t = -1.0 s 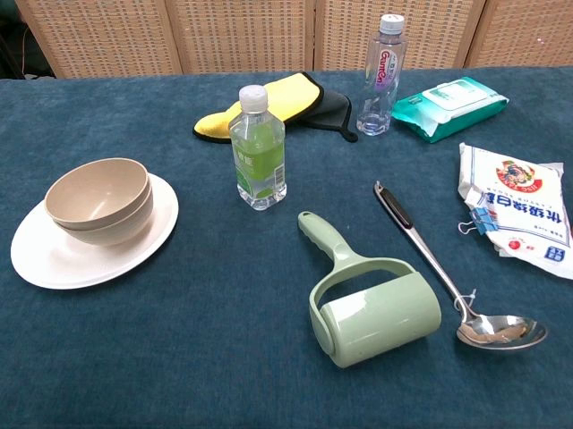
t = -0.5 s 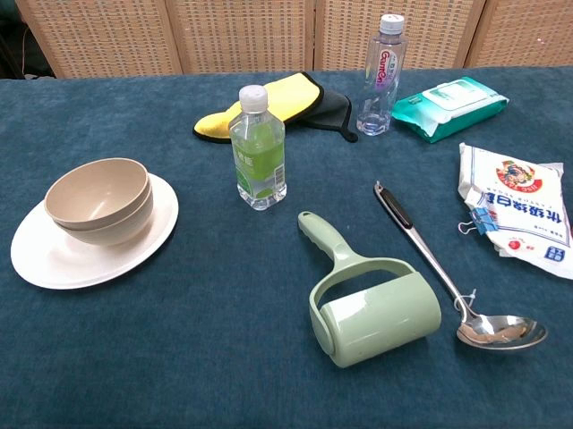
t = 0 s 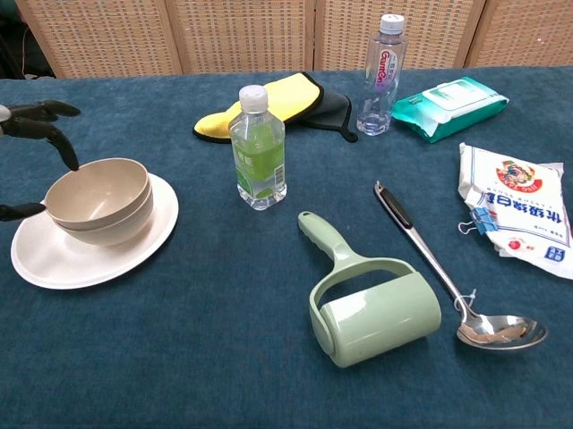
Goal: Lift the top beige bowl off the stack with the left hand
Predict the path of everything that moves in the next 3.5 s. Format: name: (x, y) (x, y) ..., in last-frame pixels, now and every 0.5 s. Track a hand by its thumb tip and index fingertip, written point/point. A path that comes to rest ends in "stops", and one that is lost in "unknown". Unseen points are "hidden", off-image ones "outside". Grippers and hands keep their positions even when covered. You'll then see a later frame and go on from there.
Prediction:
beige bowl: (98, 196) (98, 196) (100, 194) (104, 190) (80, 160) (24, 101) (17, 124) (31, 145)
left robot hand: (44, 207)/(75, 168) (70, 227)/(90, 199) (72, 227)/(82, 212) (67, 221)/(68, 213) (64, 213)/(64, 204) outside outside (15, 173)/(21, 141)

